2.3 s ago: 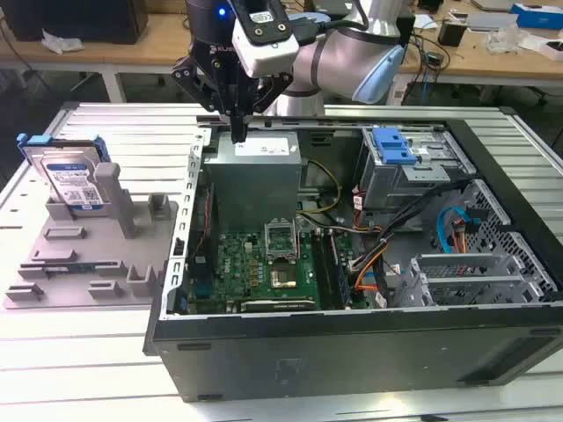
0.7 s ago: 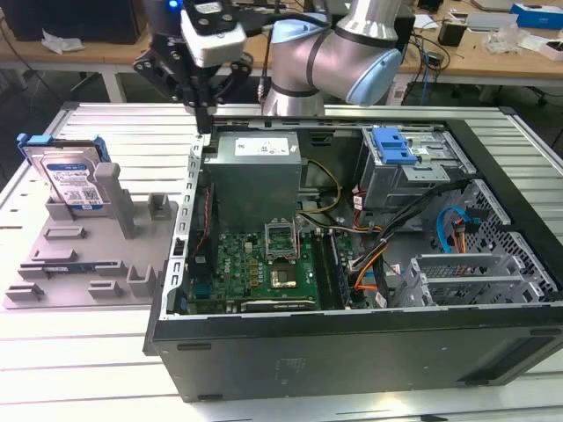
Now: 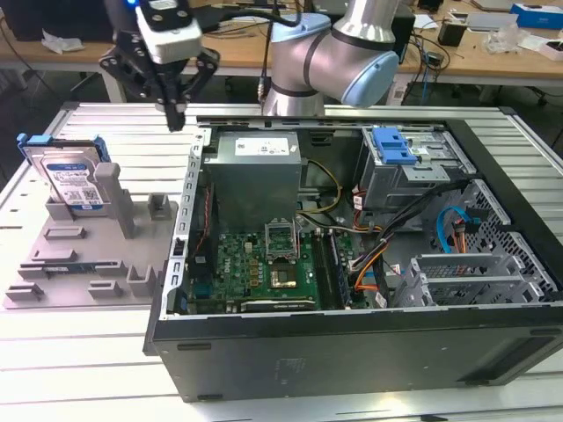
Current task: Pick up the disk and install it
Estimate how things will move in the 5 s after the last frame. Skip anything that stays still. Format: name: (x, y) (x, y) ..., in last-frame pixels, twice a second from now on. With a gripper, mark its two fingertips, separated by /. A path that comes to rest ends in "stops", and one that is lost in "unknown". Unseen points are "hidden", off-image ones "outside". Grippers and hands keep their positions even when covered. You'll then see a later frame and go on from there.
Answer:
gripper: (173, 131)/(172, 131) (154, 127)/(154, 127) (133, 122)/(132, 122) (114, 118)/(114, 118) (95, 112)/(95, 112) (80, 108)/(80, 108) (72, 105)/(71, 105) stops

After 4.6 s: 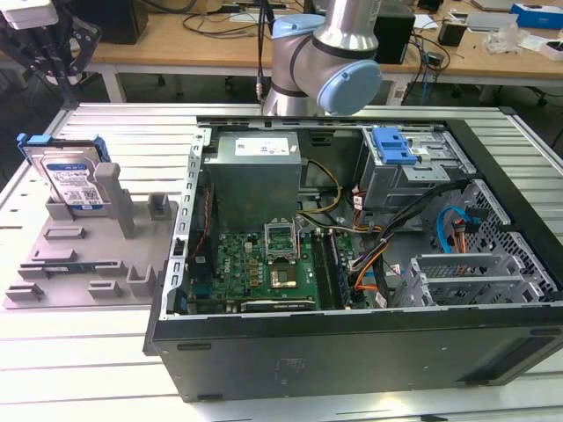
gripper: (71, 105)/(71, 105) (70, 105)/(70, 105) (72, 105)/(66, 105) (80, 102)/(55, 107) (83, 100)/(48, 108) (82, 99)/(48, 109) (81, 99)/(48, 110) (79, 98)/(48, 111) stops

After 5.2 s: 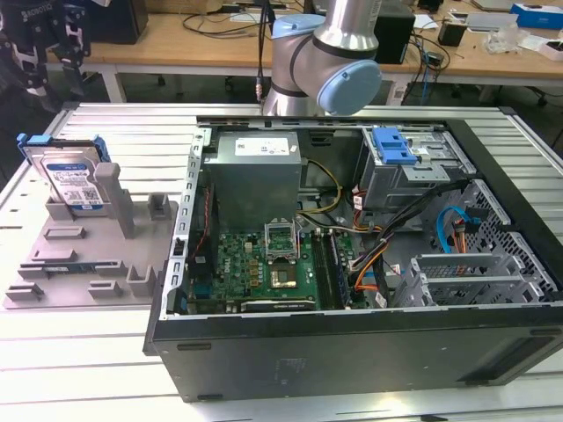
gripper: (75, 99)/(50, 115) (74, 101)/(51, 117) (74, 102)/(53, 118) (74, 104)/(57, 121) (74, 106)/(60, 123) (69, 107)/(55, 124) (62, 107)/(49, 124) (58, 108)/(46, 125) (49, 109)/(36, 126) (46, 110)/(33, 127) (42, 111)/(29, 128)

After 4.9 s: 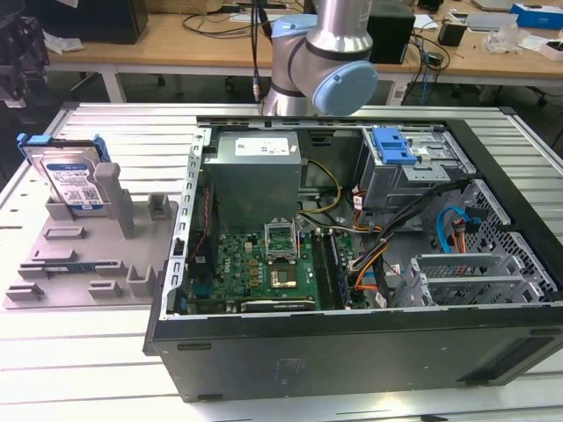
gripper: (43, 110)/(30, 127) (38, 112)/(25, 129) (37, 115)/(23, 132) (37, 116)/(24, 133) (39, 118)/(25, 135) (41, 121)/(27, 139) (42, 125)/(29, 142) (41, 127)/(28, 144) (41, 129)/(28, 147) (43, 132)/(30, 150) (43, 134)/(31, 152)

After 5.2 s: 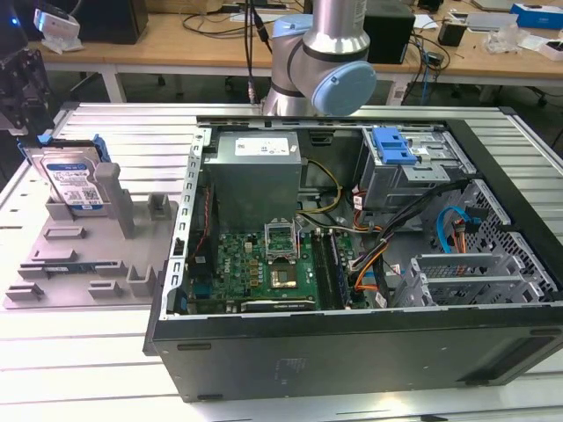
gripper: (44, 135)/(31, 152) (45, 137)/(32, 155) (46, 139)/(34, 157) (47, 142)/(35, 159) (48, 144)/(36, 162) (49, 146)/(38, 164) (50, 150)/(40, 166) (51, 153)/(42, 168) stops

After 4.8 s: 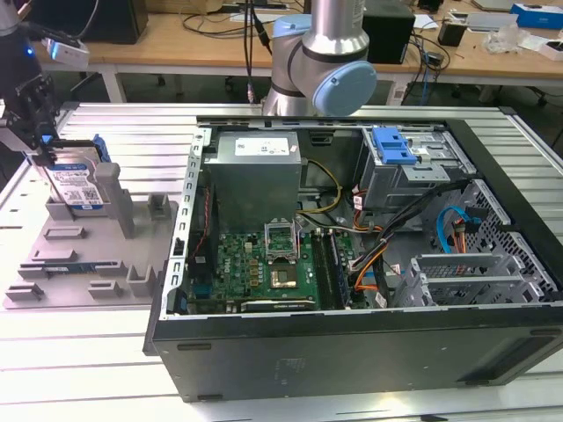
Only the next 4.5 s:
hard disk in blue caddy: (73, 176) (73, 176) (73, 176) (73, 176) (73, 175) (73, 175) (73, 175) (73, 174) (71, 170) (69, 164)
gripper: (53, 156)/(44, 170) (54, 157)/(45, 171) (54, 157)/(45, 172) (53, 158)/(44, 172) (53, 160)/(46, 171) (53, 160)/(46, 171) (53, 160)/(46, 171) (53, 160)/(46, 171) (51, 157)/(44, 168) (46, 148)/(38, 159)

